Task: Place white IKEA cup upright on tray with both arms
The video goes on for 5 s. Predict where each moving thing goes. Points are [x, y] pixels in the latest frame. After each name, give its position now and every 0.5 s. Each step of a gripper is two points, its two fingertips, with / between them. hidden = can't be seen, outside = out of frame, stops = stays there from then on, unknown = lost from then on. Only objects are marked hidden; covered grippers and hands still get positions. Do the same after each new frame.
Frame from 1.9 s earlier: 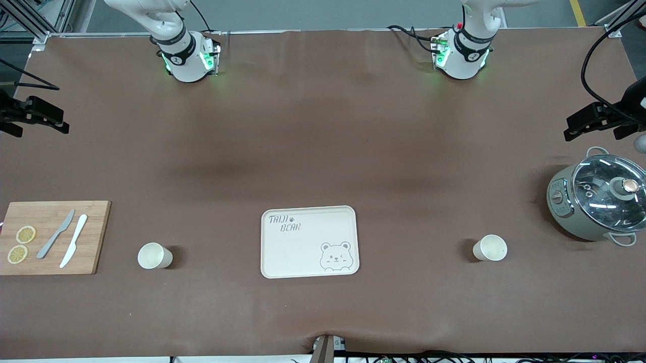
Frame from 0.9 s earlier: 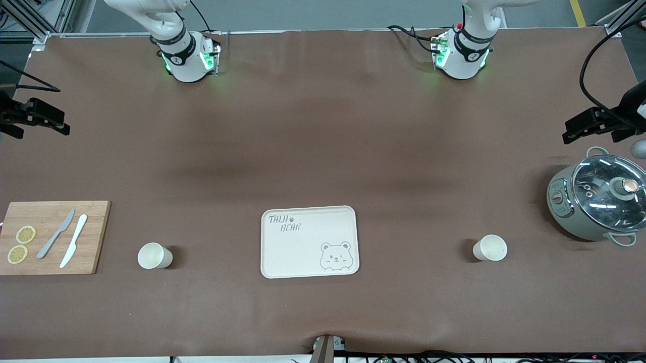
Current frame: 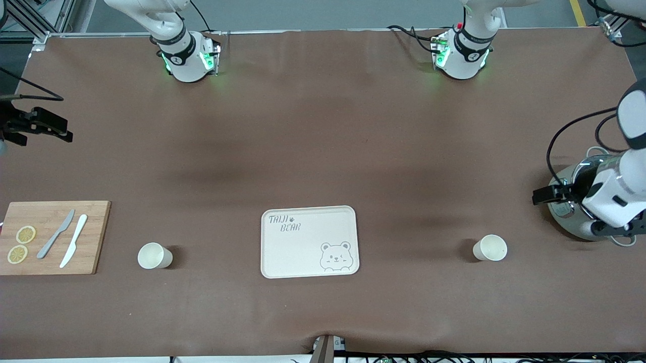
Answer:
white cup: [491, 248] [491, 248] [491, 248] [491, 248] [491, 248] [491, 248] [491, 252] [476, 251] [450, 247] [396, 234] [359, 229]
robot's left gripper: [535, 202]/[572, 200] [515, 234]/[549, 233] [500, 246]/[530, 246] [492, 248]/[521, 248] [487, 248]/[512, 248] [496, 249]/[500, 249] [498, 253]/[499, 253] [487, 257]/[489, 257] [457, 249]/[458, 249] [401, 234]/[403, 234] [365, 230]/[367, 230]
robot's right gripper: [29, 142]/[71, 139] [32, 169]/[74, 166] [48, 187]/[87, 185] [72, 225]/[107, 225] [82, 243]/[114, 244] [94, 256]/[125, 257] [99, 264]/[129, 264] [107, 263]/[136, 264] [111, 263]/[140, 263] [118, 259]/[146, 259] [121, 257]/[149, 257]

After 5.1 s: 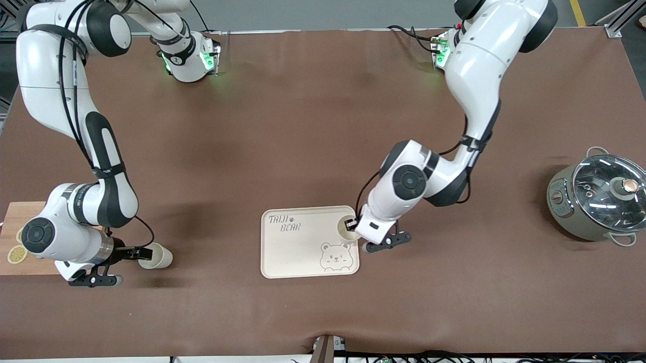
white cup: [154, 256] [154, 256] [154, 256] [153, 257] [155, 257] [181, 252] [222, 244] [250, 241] [266, 239] [274, 238] [282, 238]
robot's left gripper: [357, 229]/[358, 228] [355, 227]/[356, 227] [351, 227]/[355, 226] [343, 233]/[365, 226] [353, 227]/[381, 218] [411, 232]/[442, 224] [462, 223]/[497, 218] [513, 209]/[551, 206] [538, 184]/[579, 181] [547, 163]/[591, 160] [549, 146]/[596, 143]
robot's right gripper: [122, 257]/[149, 257] [126, 258]/[152, 257] [138, 258]/[148, 258] [143, 259]/[144, 259] [142, 258]/[143, 257] [170, 252]/[171, 252] [221, 237]/[222, 237] [247, 231]/[248, 232] [263, 234]/[264, 235] [275, 235]/[276, 235] [274, 234]/[277, 237]

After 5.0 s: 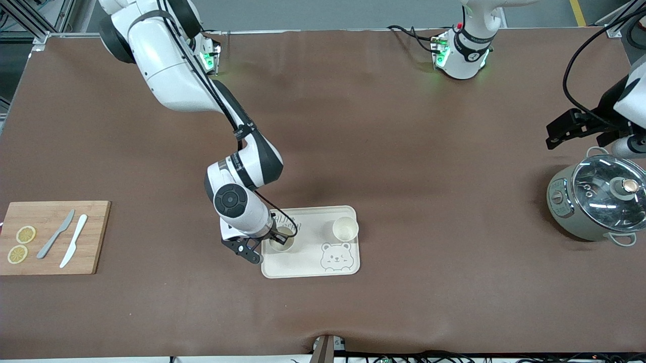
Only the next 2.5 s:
robot's left gripper: [549, 146]/[596, 143] [548, 143]/[594, 141] [545, 142]/[591, 140] [540, 142]/[583, 140] stops
robot's right gripper: [274, 234]/[277, 237] [263, 229]/[283, 242] [238, 214]/[265, 228] [185, 163]/[220, 175] [41, 97]/[84, 101] [28, 121]/[67, 122]

